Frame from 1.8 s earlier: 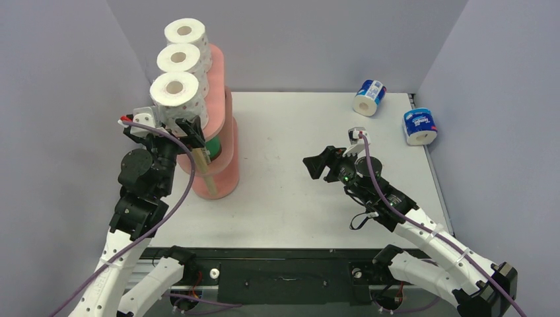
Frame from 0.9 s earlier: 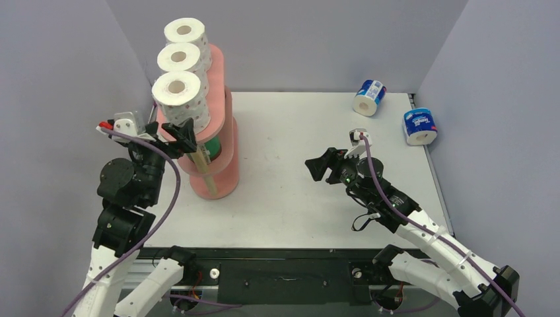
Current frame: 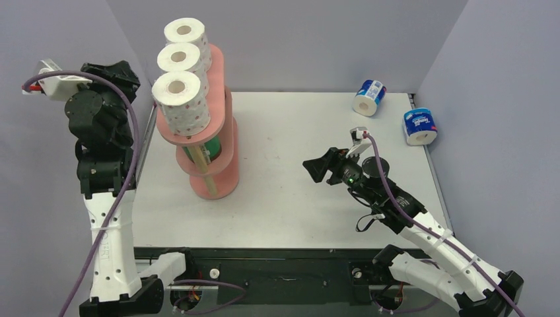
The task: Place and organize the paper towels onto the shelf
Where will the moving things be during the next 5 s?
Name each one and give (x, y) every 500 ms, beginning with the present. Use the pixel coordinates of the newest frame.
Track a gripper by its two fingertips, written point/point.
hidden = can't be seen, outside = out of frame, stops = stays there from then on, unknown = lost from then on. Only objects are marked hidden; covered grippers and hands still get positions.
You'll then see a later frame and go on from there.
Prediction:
robot's left gripper: (114, 74)/(122, 62) (133, 81)/(133, 77) (148, 75)/(148, 72) (161, 72)/(161, 70) (166, 75)/(166, 74) (160, 77)/(159, 73) (125, 52)/(133, 39) (163, 57)/(186, 68) (159, 114)/(187, 124) (160, 137)/(192, 135) (168, 127)/(200, 127)
robot's right gripper: (305, 162)/(321, 159) (306, 163)/(322, 161) (305, 166)/(320, 164) (306, 167)/(321, 166) (306, 168)/(321, 167) (306, 168)/(321, 167) (305, 168)/(321, 167) (306, 170)/(322, 169) (313, 170)/(329, 169) stops

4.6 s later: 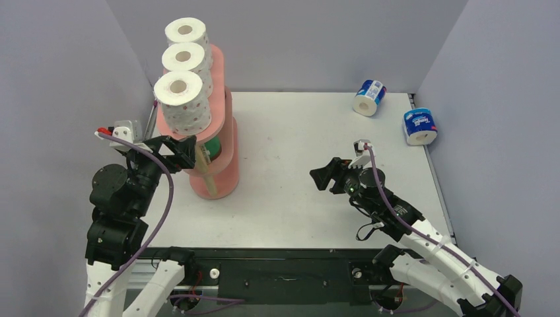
robot's left gripper: (162, 136)/(194, 134) (169, 125)/(201, 126) (173, 116)/(205, 116) (169, 117)/(201, 116) (165, 126)/(197, 123) stops
robot's right gripper: (311, 171)/(327, 171) (310, 172)/(326, 171) (310, 172)/(326, 172) (304, 168)/(320, 167) (260, 100)/(273, 101) (234, 76)/(240, 79) (229, 57)/(231, 59) (218, 66)/(221, 69) (212, 69)/(215, 72) (209, 71)/(212, 74) (205, 73)/(208, 76)

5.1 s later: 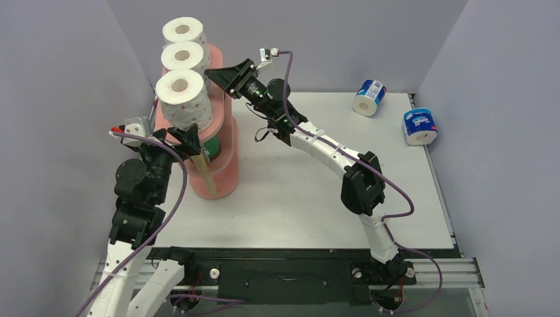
robot's left gripper: (165, 128)/(195, 123) (159, 133)/(190, 127) (113, 135)/(147, 123) (137, 72)/(171, 77) (269, 77)/(301, 90) (275, 145)/(303, 155) (267, 175)/(295, 180) (273, 202)/(298, 210) (268, 203)/(292, 212) (272, 200)/(296, 209) (273, 201)/(296, 211)
robot's right gripper: (205, 73)/(208, 76) (213, 73)/(218, 79) (255, 73)/(261, 80) (296, 132)/(311, 133) (326, 156)/(349, 161) (348, 167)/(371, 180) (369, 164)/(389, 183) (406, 152)/(417, 178) (421, 140)/(427, 164) (429, 124)/(436, 146) (423, 125)/(429, 146)

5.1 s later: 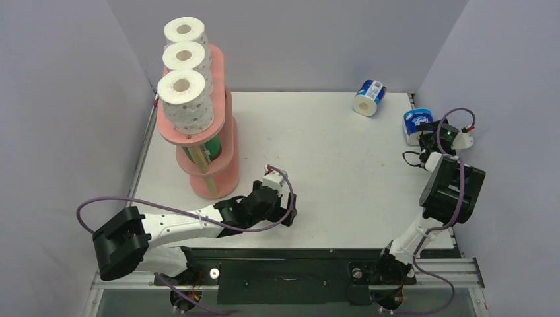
blue-wrapped paper roll: (420, 126) (420, 125) (420, 125) (420, 125) (420, 127) (405, 124) (376, 127) (350, 148) (324, 169) hidden (307, 194)
robot's left gripper: (273, 201)/(296, 211) (271, 201)/(294, 209) (271, 201)/(293, 209) (269, 201)/(292, 210) (270, 201)/(293, 209) (270, 199)/(293, 207) (269, 200)/(293, 209) (269, 209)/(293, 221) (261, 211)/(285, 223) stops
robot's right gripper: (420, 127)/(426, 147) (413, 124)/(418, 140) (415, 122)/(420, 137) (415, 120)/(421, 135) (416, 125)/(419, 133) (403, 128)/(407, 136) (358, 130)/(366, 135) (326, 153)/(337, 151) (317, 175)/(327, 170) (310, 190)/(318, 183) (304, 197)/(312, 190)

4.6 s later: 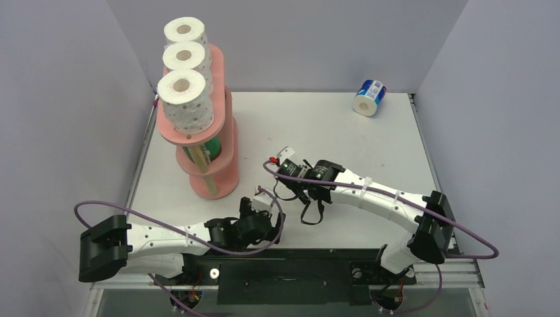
blue-wrapped paper roll: hidden (307, 194) (309, 195) (309, 195) (310, 195) (311, 195) (310, 194) (310, 193) (294, 163) (276, 138) (272, 136)
robot's left gripper: (258, 214)/(282, 225) (258, 214)/(282, 225) (257, 216)/(281, 227) (256, 217)/(280, 227) (252, 220)/(276, 228) (249, 225)/(273, 234) (248, 226)/(273, 234) (248, 226)/(273, 234) (248, 226)/(273, 235) stops
robot's right gripper: (308, 192)/(315, 185) (305, 199)/(312, 192) (300, 203)/(314, 189) (318, 174)/(339, 168) (322, 174)/(340, 176) (312, 184)/(330, 184) (316, 185)/(329, 185) (315, 188)/(324, 188) (300, 154)/(309, 154) (281, 130)/(289, 130) (264, 119)/(271, 119)

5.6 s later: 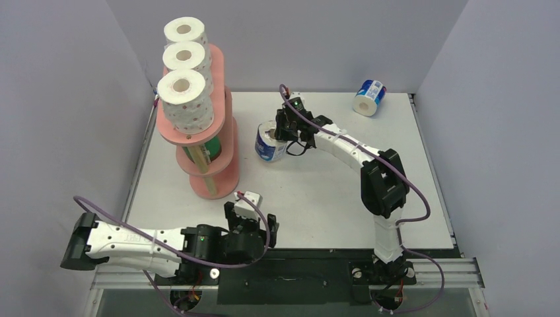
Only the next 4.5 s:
blue-wrapped paper roll: (271, 141) (270, 165) (273, 166) hidden (273, 166) (274, 166) (274, 166) (275, 166) (258, 162) (239, 160)
robot's left gripper: (250, 214)/(277, 223) (241, 200)/(269, 203) (254, 188)/(282, 194) (269, 170)/(296, 177) (283, 156)/(309, 163) (274, 155)/(298, 160) (278, 158)/(293, 162) (277, 158)/(285, 160) (261, 150)/(267, 151) (247, 148)/(253, 148)
robot's right gripper: (276, 136)/(283, 136) (275, 159)/(282, 158) (287, 148)/(306, 149) (329, 174)/(344, 177) (336, 192)/(350, 194) stops

